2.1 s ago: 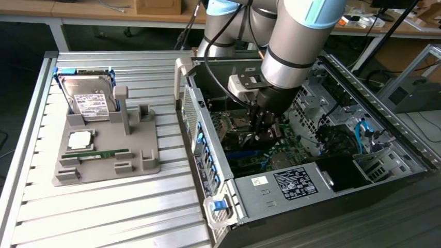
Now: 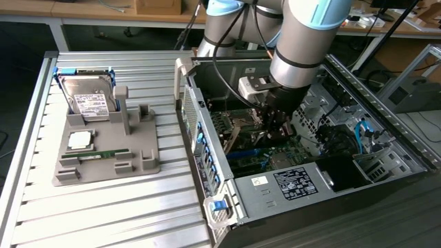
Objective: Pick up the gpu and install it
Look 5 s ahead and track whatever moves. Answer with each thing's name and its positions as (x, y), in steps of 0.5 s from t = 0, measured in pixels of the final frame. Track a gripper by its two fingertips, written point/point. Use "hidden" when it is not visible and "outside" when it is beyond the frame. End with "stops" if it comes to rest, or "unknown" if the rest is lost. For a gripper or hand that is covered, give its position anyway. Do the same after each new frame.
black graphics card: (265, 138) (264, 138) (264, 138) (263, 138) (262, 137) (260, 137) (259, 136) (257, 136) (254, 137) (251, 138) (250, 138)
gripper: (265, 133)/(268, 139) (264, 132)/(267, 138) (263, 133)/(266, 138) (267, 132)/(271, 138) (270, 131)/(273, 137) (268, 132)/(271, 138) (264, 131)/(267, 137) (261, 131)/(264, 137) (258, 133)/(261, 139) (254, 134)/(257, 140) (253, 134)/(255, 140)

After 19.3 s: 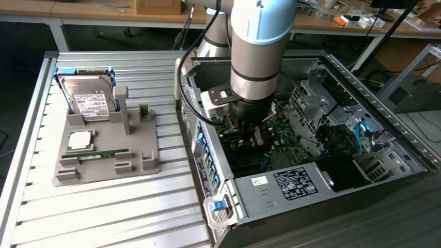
gripper: (243, 141)/(246, 147) (243, 141)/(245, 147) (243, 141)/(245, 147) (242, 139)/(246, 149) (243, 135)/(248, 146) (245, 129)/(250, 139) (247, 126)/(247, 127) (244, 127)/(244, 127) (237, 129)/(237, 129) (232, 129)/(232, 130) (234, 132)/(234, 132)

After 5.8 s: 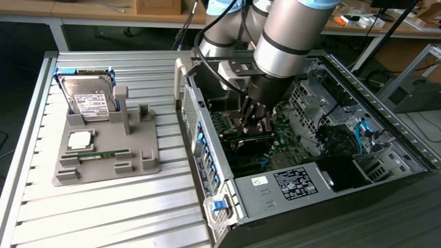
gripper: (242, 134)/(242, 134) (252, 133)/(252, 133) (260, 133)/(260, 133) (266, 132)/(266, 132) (266, 132)/(266, 132) (266, 132)/(266, 132) (266, 132)/(266, 133) (253, 134)/(253, 134) (245, 135)/(245, 135) (238, 136)/(238, 136) (234, 138)/(235, 138)

